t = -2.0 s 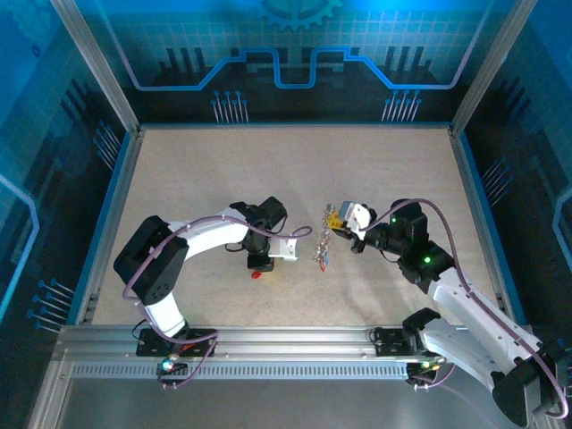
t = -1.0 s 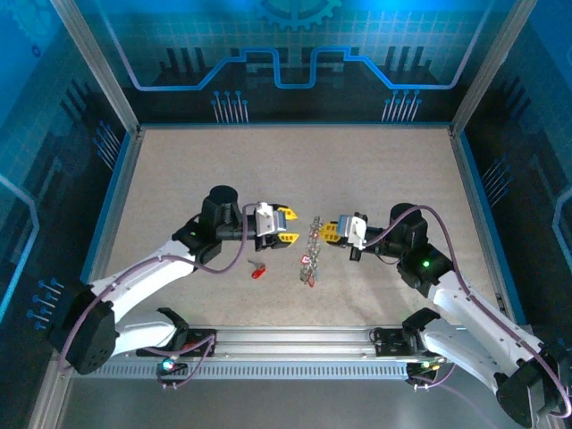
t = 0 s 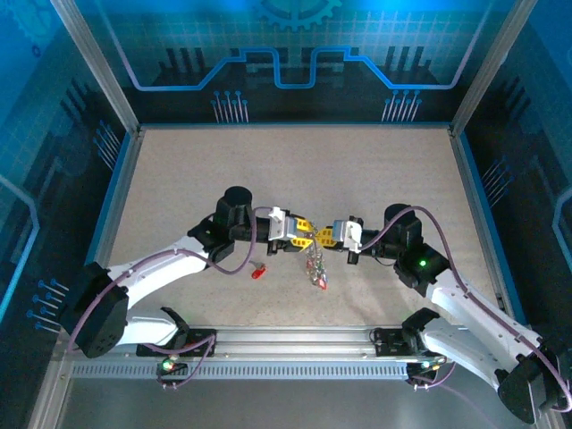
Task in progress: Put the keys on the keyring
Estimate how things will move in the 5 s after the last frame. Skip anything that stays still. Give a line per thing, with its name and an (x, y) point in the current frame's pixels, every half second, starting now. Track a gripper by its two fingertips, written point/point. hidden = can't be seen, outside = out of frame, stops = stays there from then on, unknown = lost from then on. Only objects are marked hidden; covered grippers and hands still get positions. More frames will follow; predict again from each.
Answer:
robot's left gripper: (313, 231)/(312, 241) (313, 238)/(313, 238) (307, 240)/(307, 240) (306, 239)/(306, 240) (308, 238)/(307, 239) (307, 238)/(307, 239) (307, 239)/(307, 240) (305, 223)/(305, 254) (254, 210)/(277, 231) (256, 252)/(270, 251) (258, 265)/(268, 265)
robot's right gripper: (317, 236)/(317, 236) (317, 238)/(317, 234) (311, 238)/(312, 226) (311, 250)/(311, 237) (313, 245)/(314, 236) (313, 242)/(314, 234) (312, 240)/(313, 234) (315, 242)/(315, 242) (318, 249)/(318, 249) stops

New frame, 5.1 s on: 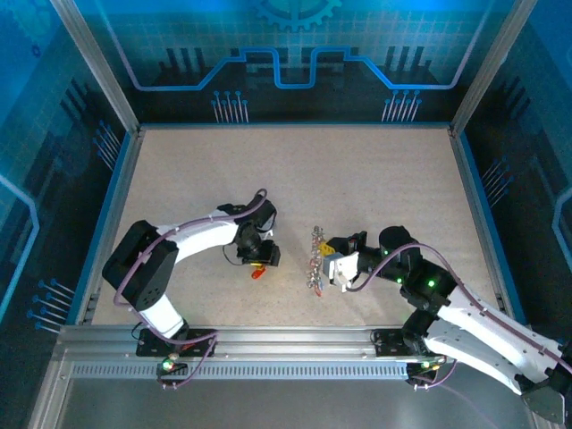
large metal keyring with keys: (316, 260) (318, 259) (322, 258) (326, 257) stops
robot's left gripper: (260, 263)/(274, 264) (271, 250)/(277, 263) (267, 259)/(265, 271) (267, 260)/(265, 270) (265, 263)/(263, 270) (263, 261)/(262, 268) (263, 258)/(262, 266) (264, 253)/(263, 262) (262, 259)/(262, 265) stops
robot's right gripper: (320, 246)/(320, 246) (324, 244)/(324, 244) (331, 241)/(331, 241) stops

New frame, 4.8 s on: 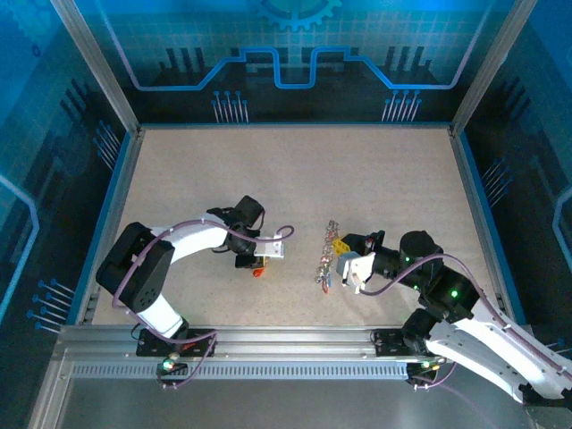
large metal keyring with keys: (328, 256) (327, 257) (324, 262) (317, 266) (311, 266) (307, 264) (310, 261) (308, 261) (311, 258) (310, 254) (311, 249)
key with red tag: (258, 268) (261, 268) (273, 255) (287, 243) (299, 240) (308, 244) stops
robot's left gripper: (263, 260)/(262, 265) (264, 263)/(264, 264) (267, 256)/(267, 256) (284, 227)/(284, 227) (300, 239)/(300, 239) (306, 240)/(306, 241) stops
robot's right gripper: (334, 242)/(334, 241) (334, 242)/(334, 241) (331, 246)/(331, 246) (321, 255)/(321, 255) (320, 247)/(320, 247) (314, 246)/(314, 246) (314, 244)/(314, 244) (314, 243)/(314, 243) (316, 240)/(316, 240) (316, 235)/(316, 235) (315, 232)/(315, 232)

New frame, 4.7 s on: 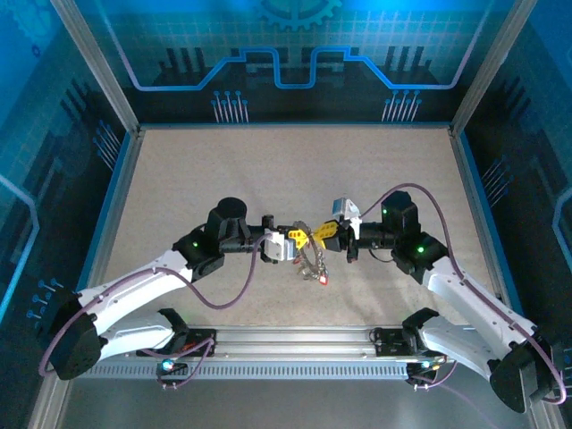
robot's left gripper: (307, 239)/(307, 239) (308, 234)/(308, 240) (309, 232)/(310, 243) (296, 218)/(300, 234) (302, 227)/(305, 240) (308, 226)/(309, 236) (309, 230)/(309, 231) (307, 230)/(307, 231) (302, 238)/(302, 238) stops

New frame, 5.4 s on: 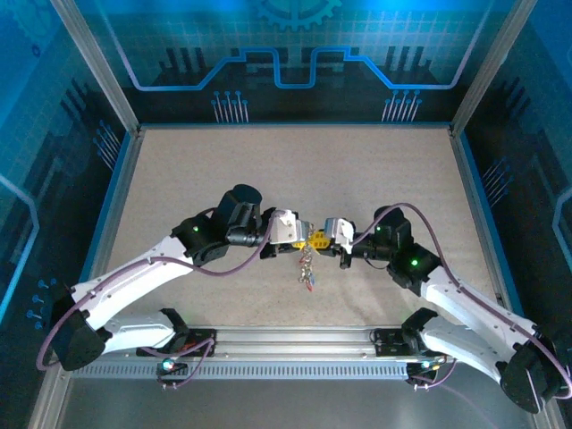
key with red tag: (307, 250) (309, 249) (309, 249) (303, 246) (305, 253) (307, 253) (308, 256) (307, 261) (307, 260) (309, 259) (318, 256)
robot's right gripper: (310, 241)/(310, 240) (311, 237)/(311, 237) (312, 235)/(312, 235) (311, 238)/(312, 228) (309, 242)/(310, 232) (306, 241)/(306, 236) (308, 239)/(308, 239) (311, 239)/(311, 239) (310, 236)/(311, 236) (311, 232)/(311, 232) (312, 229)/(312, 229)

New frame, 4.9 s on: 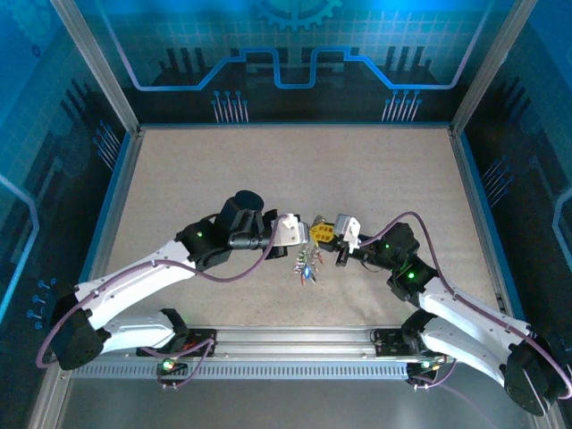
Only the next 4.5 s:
large metal keyring with keys: (311, 248) (307, 249) (304, 249) (304, 252) (303, 251) (303, 252) (296, 248) (292, 250) (290, 252) (296, 249)
key with red tag: (319, 256) (314, 257) (308, 256) (307, 256) (304, 256) (308, 257) (299, 257) stops
robot's left gripper: (306, 236)/(306, 236) (295, 226)/(298, 239) (291, 221)/(295, 237) (298, 229)/(300, 241) (300, 232)/(301, 238) (298, 234)/(298, 234) (291, 233)/(291, 233) (287, 237)/(287, 237) (288, 236)/(288, 237) (293, 232)/(292, 233)
robot's right gripper: (312, 230)/(312, 230) (311, 228)/(312, 228) (309, 233)/(309, 233) (307, 235)/(307, 235) (306, 236)/(306, 236) (304, 236)/(305, 231) (302, 240)/(304, 227) (300, 247)/(301, 235) (298, 241)/(299, 235) (301, 246)/(302, 238)

